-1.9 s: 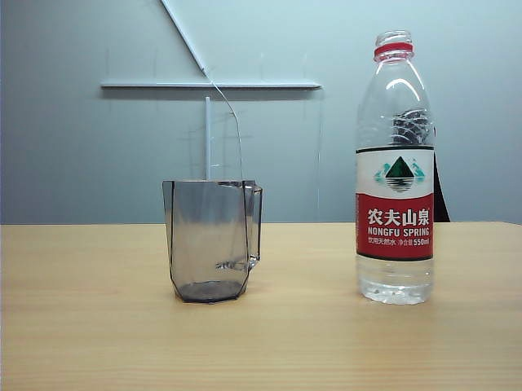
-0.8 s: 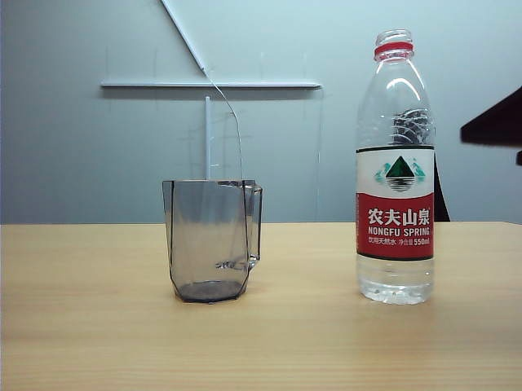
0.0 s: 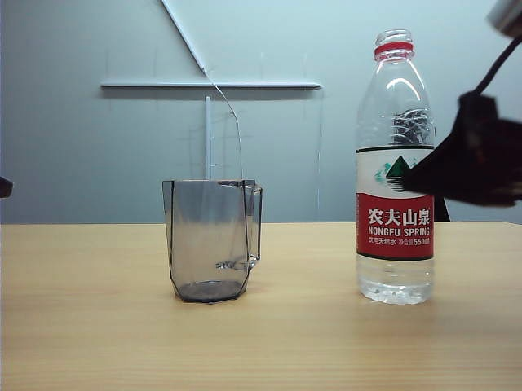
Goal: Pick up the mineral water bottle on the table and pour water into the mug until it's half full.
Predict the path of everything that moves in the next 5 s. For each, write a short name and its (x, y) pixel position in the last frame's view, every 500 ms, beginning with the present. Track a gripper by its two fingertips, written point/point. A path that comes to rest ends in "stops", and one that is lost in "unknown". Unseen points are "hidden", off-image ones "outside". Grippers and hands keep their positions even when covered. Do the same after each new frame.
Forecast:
clear water bottle with red label: (395, 171) (395, 171) (391, 171) (385, 171) (339, 155) (325, 156) (324, 164) (344, 174) (354, 170) (360, 167) (357, 164)
robot's left gripper: (8, 190)/(8, 190) (8, 190)/(8, 190) (8, 190)/(8, 190) (7, 179)/(7, 179) (3, 156)/(3, 156) (2, 148)/(2, 148) stops
robot's right gripper: (410, 180)/(480, 184) (370, 210)/(438, 212) (335, 218)/(401, 221) (352, 218)/(387, 220) (340, 176)/(372, 168) (316, 206)/(339, 181) (340, 210)/(355, 177) (364, 210)/(375, 175) (377, 194)/(382, 160) (388, 188)/(390, 152) (385, 185)/(387, 149)

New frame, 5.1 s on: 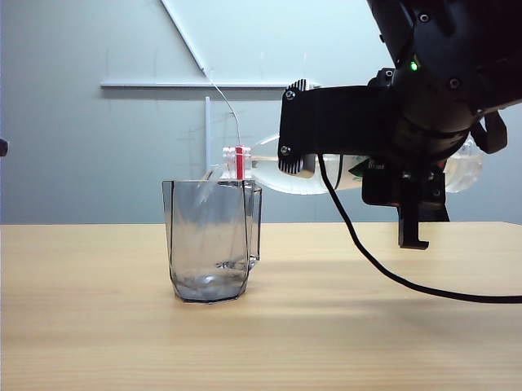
clear water bottle with red label: (356, 163) (357, 152) (358, 150) (360, 146) (354, 143) (351, 140) (340, 135) (346, 125) (351, 115) (352, 118) (355, 131)
robot's right gripper: (385, 184)/(386, 148) (387, 170)/(388, 134) (389, 168)/(390, 133) (391, 163)/(391, 127) (387, 159)/(387, 123) (387, 158)/(387, 121) (370, 156)/(374, 119) (375, 153)/(386, 115) (371, 152)/(397, 121) (347, 162)/(383, 147) (339, 184)/(374, 184)

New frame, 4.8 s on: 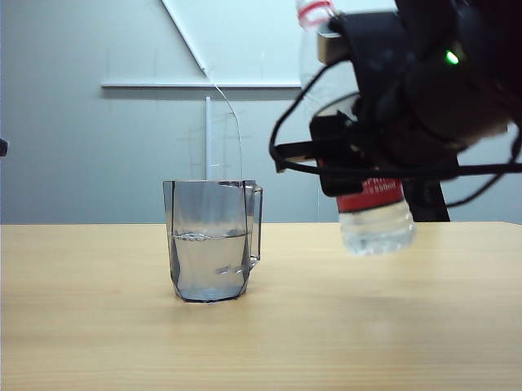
clear water bottle with red label: (348, 126) (369, 140) (382, 151) (376, 166) (380, 172) (392, 171) (401, 171) stops
robot's left gripper: (2, 149)/(2, 149) (2, 149)/(2, 149) (2, 149)/(2, 149) (2, 149)/(2, 149) (2, 149)/(2, 149) (2, 149)/(2, 149) (2, 149)/(2, 149) outside outside stops
robot's right gripper: (334, 178)/(370, 173) (350, 188)/(385, 191) (357, 191)/(389, 195) (346, 211)/(376, 214) (349, 218)/(391, 223) (355, 233)/(425, 242) (367, 228)/(440, 240) (382, 210)/(454, 230) (371, 204)/(442, 226) (373, 201)/(445, 224) (377, 193)/(452, 217)

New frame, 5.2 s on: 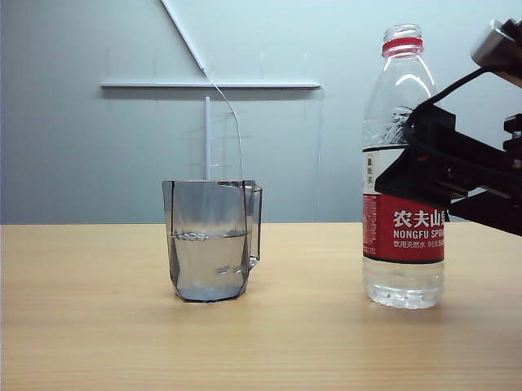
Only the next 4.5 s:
robot's right gripper: (382, 187)/(457, 210) (383, 174)/(457, 199) (388, 154)/(463, 183) (438, 142)/(516, 171) outside outside outside outside stops

